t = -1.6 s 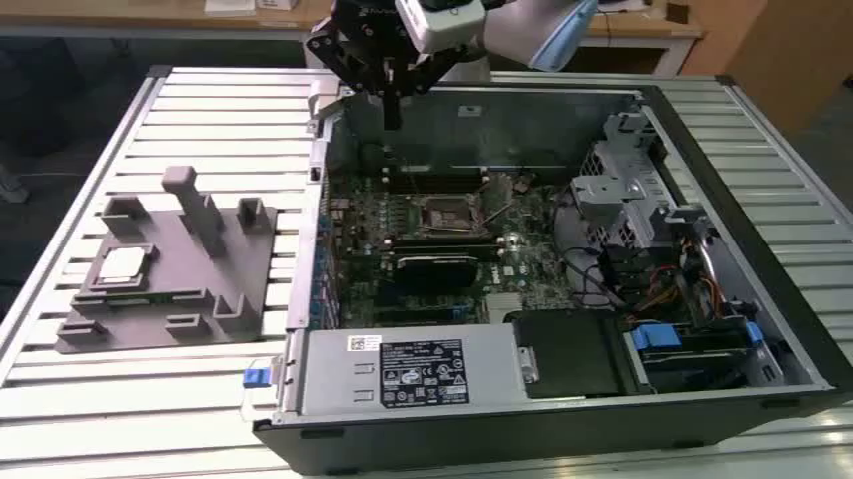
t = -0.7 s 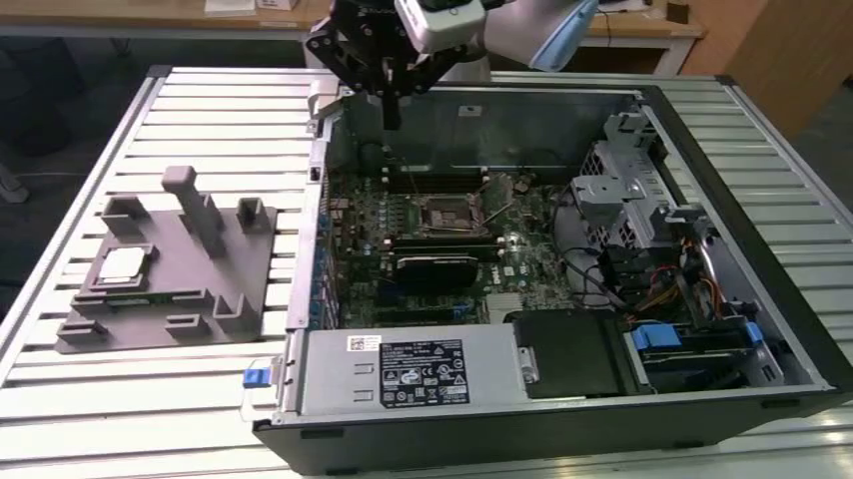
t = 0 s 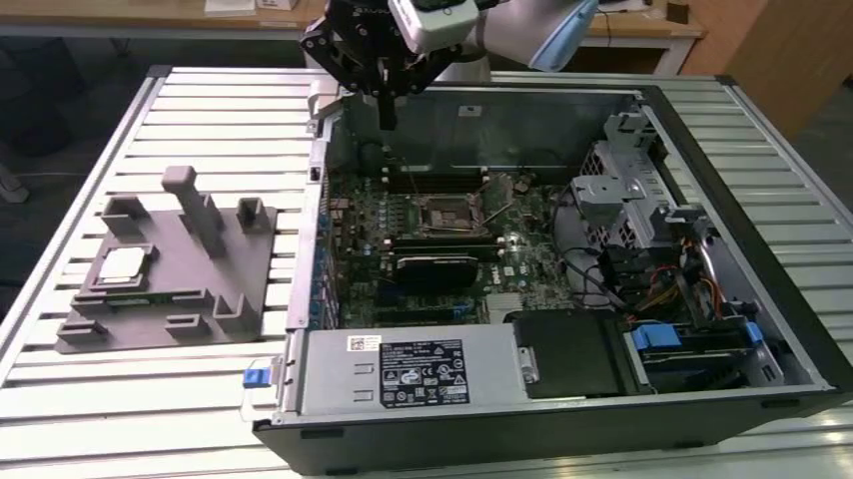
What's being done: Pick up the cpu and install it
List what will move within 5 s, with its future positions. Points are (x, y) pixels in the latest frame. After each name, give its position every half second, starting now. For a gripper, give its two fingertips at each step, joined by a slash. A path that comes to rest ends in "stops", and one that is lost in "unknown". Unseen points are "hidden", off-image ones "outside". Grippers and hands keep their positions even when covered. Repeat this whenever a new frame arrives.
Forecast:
gripper: (389, 137)/(388, 137) (385, 137)/(384, 137) (380, 137)/(380, 137) (375, 137)/(374, 137) (370, 137)/(369, 137) (365, 137)/(365, 137) (361, 137)/(361, 137) (357, 137)/(356, 137) (353, 137)/(353, 137) stops

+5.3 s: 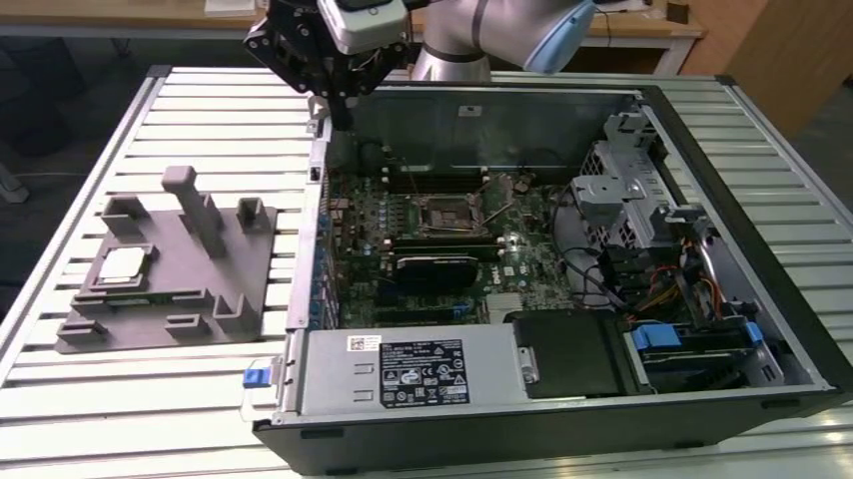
gripper: (345, 138)/(344, 138) (341, 138)/(341, 138) (338, 138)/(337, 138) (335, 138)/(335, 138) (332, 138)/(332, 138) (329, 138)/(329, 138) (326, 139)/(326, 139) (323, 139)/(322, 139) (320, 139)/(319, 139) stops

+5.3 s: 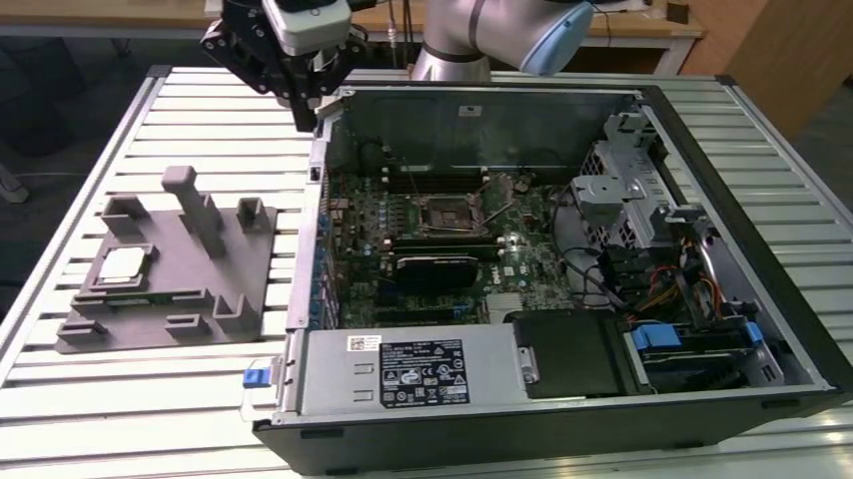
gripper: (311, 139)/(310, 139) (307, 139)/(306, 139) (303, 139)/(303, 139) (300, 140)/(299, 140) (296, 140)/(296, 140) (293, 140)/(293, 140) (290, 140)/(289, 140) (287, 140)/(286, 140) (283, 140)/(283, 140) stops

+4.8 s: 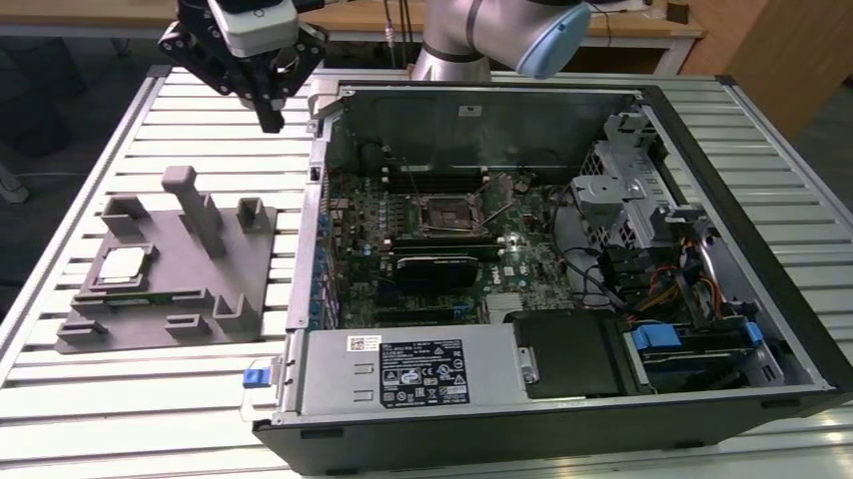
gripper: (278, 140)/(278, 140) (275, 141)/(274, 141) (271, 141)/(270, 141) (263, 141)/(262, 141) (254, 141)/(253, 141) (246, 142)/(245, 142) (237, 142)/(236, 142) (228, 142)/(227, 142) (219, 143)/(219, 142) (212, 143)/(211, 143) (203, 143)/(203, 143)

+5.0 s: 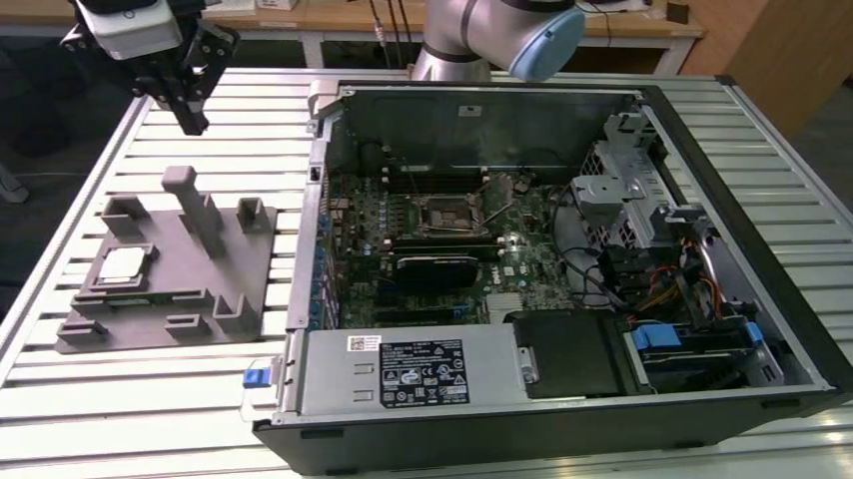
gripper: (203, 143)/(203, 143) (193, 144)/(192, 144) (174, 150)/(174, 150) (157, 151)/(156, 151) (143, 151)/(142, 151) (130, 152)/(129, 152) (117, 152)/(116, 152) (103, 153)/(103, 153) (91, 153)/(90, 153) (77, 153)/(77, 153) (64, 154)/(63, 154)

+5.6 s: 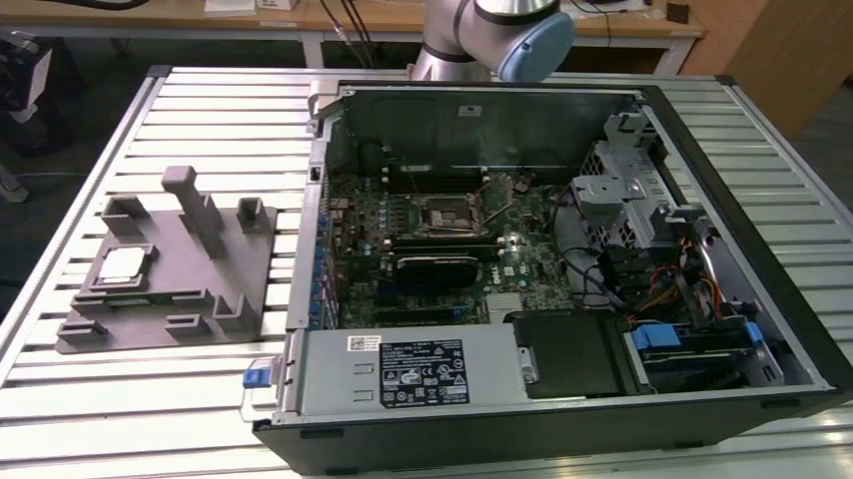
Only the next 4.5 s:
gripper: (48, 154)/(47, 154) (36, 155)/(36, 155) (29, 155)/(29, 155) (28, 155)/(27, 155) (29, 157)/(28, 157) (32, 162)/(32, 162) (34, 168)/(34, 168) (37, 170)/(36, 170) (39, 174)/(39, 174) (42, 181)/(41, 181)

